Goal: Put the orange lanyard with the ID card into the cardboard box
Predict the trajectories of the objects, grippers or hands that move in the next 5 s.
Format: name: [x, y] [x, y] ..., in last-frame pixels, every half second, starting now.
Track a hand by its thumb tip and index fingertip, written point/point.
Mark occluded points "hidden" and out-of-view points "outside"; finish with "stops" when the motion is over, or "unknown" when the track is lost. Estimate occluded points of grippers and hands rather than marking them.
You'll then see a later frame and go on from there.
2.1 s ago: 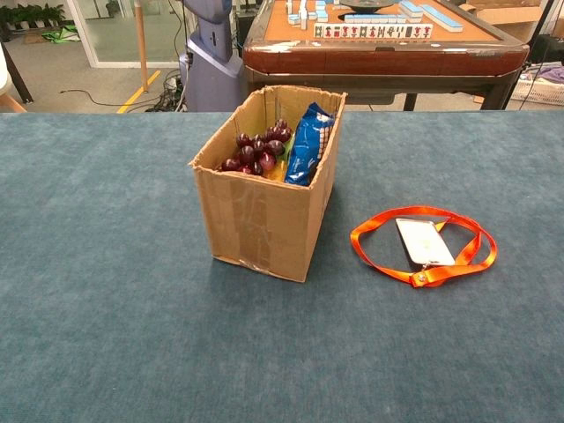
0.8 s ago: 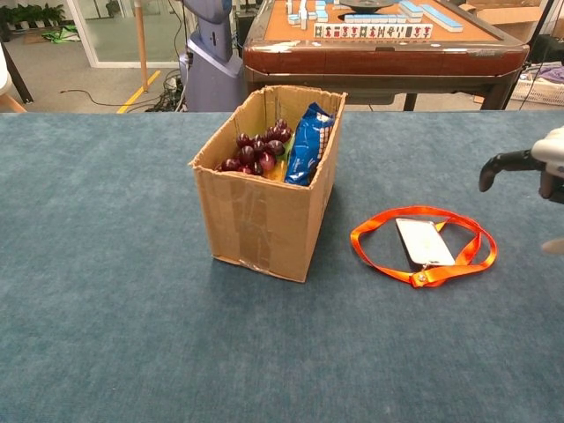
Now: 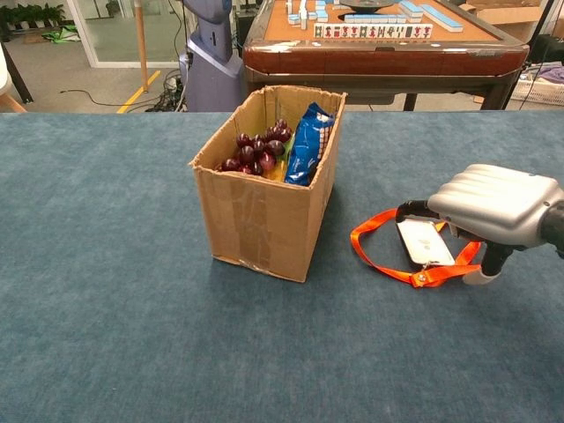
orange lanyard with ID card: [426, 246] [426, 246] [426, 246] [424, 245] [421, 241] [415, 232] [411, 225] [414, 222] [424, 216] [416, 206] [380, 213]
silver and black robot hand: [465, 279]/[399, 221] [456, 286]/[389, 231] [452, 288]/[391, 241] [446, 282]/[394, 240] [437, 272]/[397, 240] [424, 249]/[401, 241] [422, 227]/[412, 237] [427, 210]/[434, 234] [436, 170]/[445, 200] [432, 137]/[441, 173] [395, 132]/[406, 175]

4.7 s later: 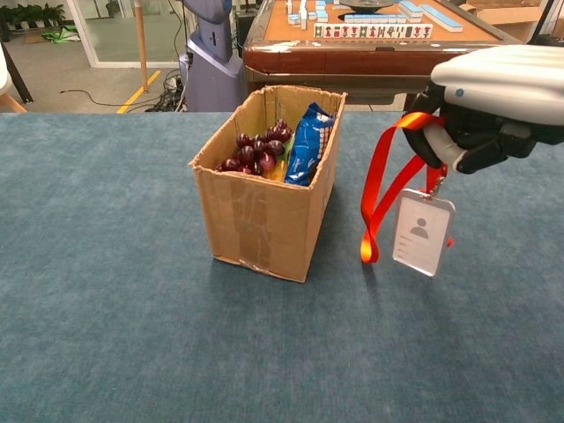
orange lanyard with ID card: [409, 202] [366, 219] [313, 227] [262, 195] [259, 117] [277, 62] [281, 85] [284, 94] [281, 112] [277, 143] [277, 143]
silver and black robot hand: [428, 128]/[437, 167] [378, 134]/[391, 180] [314, 134]/[332, 187] [256, 78]/[273, 144] [248, 0]/[254, 42] [271, 0]/[273, 0] [279, 0]/[275, 9] [285, 0]/[279, 28] [282, 8]/[274, 26] [300, 62]/[286, 0] [405, 78]/[375, 0]

